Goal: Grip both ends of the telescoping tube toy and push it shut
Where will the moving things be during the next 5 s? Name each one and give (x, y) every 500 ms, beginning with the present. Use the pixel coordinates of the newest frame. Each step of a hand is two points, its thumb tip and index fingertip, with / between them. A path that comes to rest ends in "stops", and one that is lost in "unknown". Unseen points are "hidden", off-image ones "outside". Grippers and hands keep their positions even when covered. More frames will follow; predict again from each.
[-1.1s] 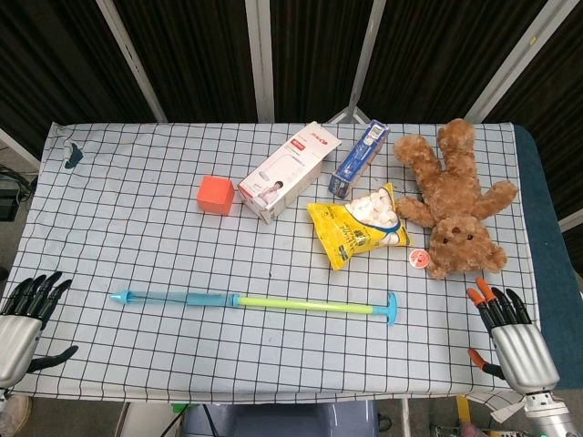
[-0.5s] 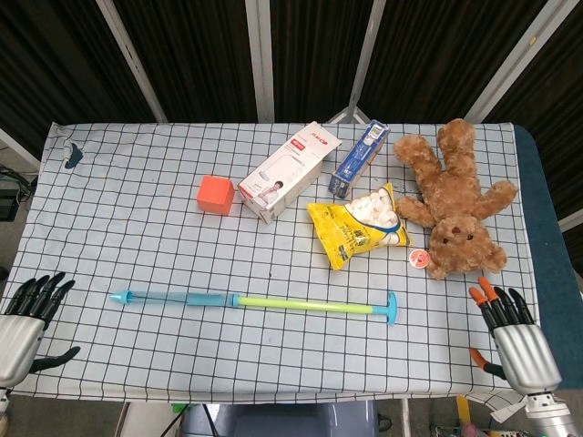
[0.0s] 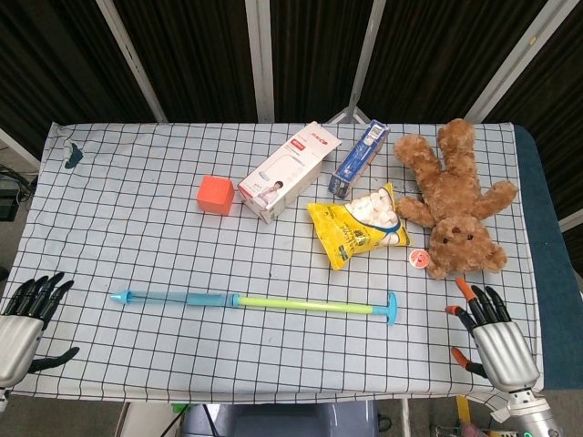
left robot hand: (78, 349)/(73, 281) (79, 348)/(73, 280) (80, 347)/(74, 280) (81, 348)/(75, 280) (81, 348)/(76, 280) (81, 349)/(76, 280) (83, 348)/(79, 280) (100, 344)/(100, 277) (122, 315)/(122, 274) (147, 308)/(147, 281) (142, 309)/(140, 284)
right robot hand: (453, 349)/(446, 310) (410, 339)/(406, 312) (376, 329)/(373, 307) (372, 320)/(371, 302) (376, 317)/(375, 301) (378, 315)/(378, 302) (378, 317)/(378, 305) (381, 320)/(381, 308) stops

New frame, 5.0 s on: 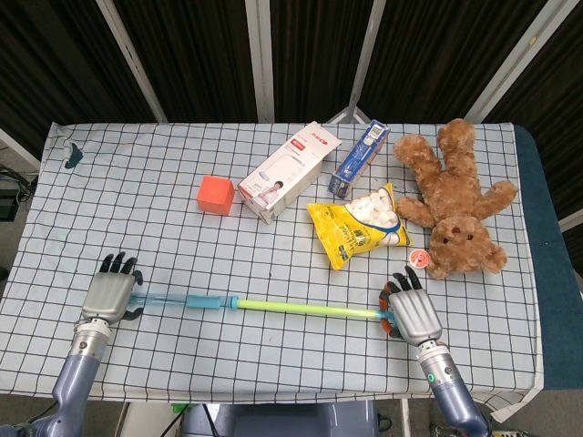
blue and green telescoping tube toy: (255, 306) (255, 305) (256, 303) (259, 301) (262, 300) (262, 296) (259, 298) (255, 297) (258, 298) (263, 295) (264, 289)
left robot hand: (142, 309)/(140, 284) (140, 303)/(139, 289) (142, 301)/(141, 286) (152, 296)/(152, 280) (166, 296)/(167, 280) (182, 294)/(182, 278) (189, 293)/(190, 278) (189, 295)/(190, 280) (194, 301)/(196, 277) (198, 312)/(203, 267) (165, 322)/(169, 265)
right robot hand: (383, 320)/(383, 309) (383, 321)/(383, 310) (382, 321)/(382, 309) (377, 319)/(377, 308) (368, 317)/(368, 305) (352, 312)/(352, 301) (338, 315)/(338, 304) (330, 312)/(330, 301) (334, 311)/(331, 295) (348, 306)/(338, 271) (386, 311)/(375, 258)

